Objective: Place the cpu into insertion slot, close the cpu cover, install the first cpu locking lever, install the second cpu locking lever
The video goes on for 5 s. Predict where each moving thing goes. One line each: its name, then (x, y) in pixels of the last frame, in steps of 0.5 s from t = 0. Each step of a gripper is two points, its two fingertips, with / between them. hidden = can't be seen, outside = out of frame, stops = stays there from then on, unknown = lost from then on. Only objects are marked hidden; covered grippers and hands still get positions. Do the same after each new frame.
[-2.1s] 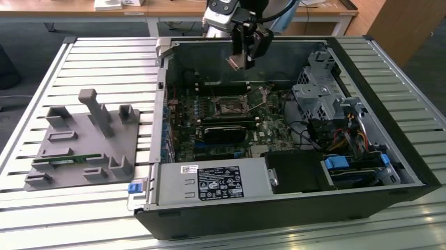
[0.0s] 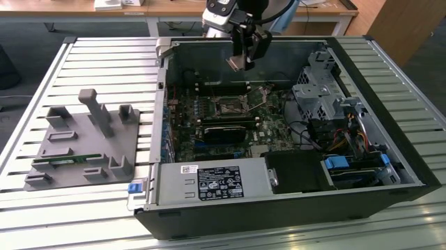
gripper: (246, 74)/(237, 62) (246, 75)/(237, 62) (246, 75)/(237, 63) (246, 75)/(237, 63) (246, 76)/(237, 63) (246, 76)/(237, 64) (246, 76)/(237, 64) (245, 77)/(237, 65) (245, 79)/(237, 66) (244, 81)/(237, 68) (243, 83)/(238, 71)

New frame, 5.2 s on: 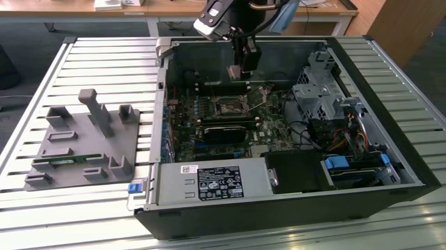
silver cpu chip: (238, 72) (238, 74) (238, 76) (238, 78) (237, 80) (237, 82) (237, 84) (236, 86) (236, 88) stops
gripper: (243, 84)/(238, 72) (242, 87)/(238, 74) (242, 88)/(238, 76) (241, 90)/(238, 77) (241, 92)/(237, 79) (241, 94)/(237, 81) (240, 96)/(237, 83) (240, 98)/(237, 86) (240, 100)/(236, 88) stops

